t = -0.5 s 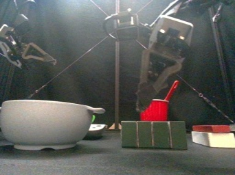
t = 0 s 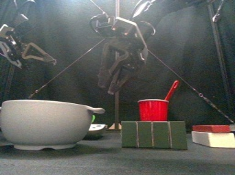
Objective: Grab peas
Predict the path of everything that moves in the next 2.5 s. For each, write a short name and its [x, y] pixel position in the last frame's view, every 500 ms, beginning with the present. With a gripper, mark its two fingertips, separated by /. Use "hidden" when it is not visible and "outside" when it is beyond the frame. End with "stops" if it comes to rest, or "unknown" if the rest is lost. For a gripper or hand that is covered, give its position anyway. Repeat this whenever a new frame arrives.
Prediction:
right gripper: [102, 87]/[111, 94] [96, 102]/[109, 106] [79, 113]/[91, 116] [76, 120]/[89, 123] [78, 121]/[87, 124] [80, 122]/[86, 123]

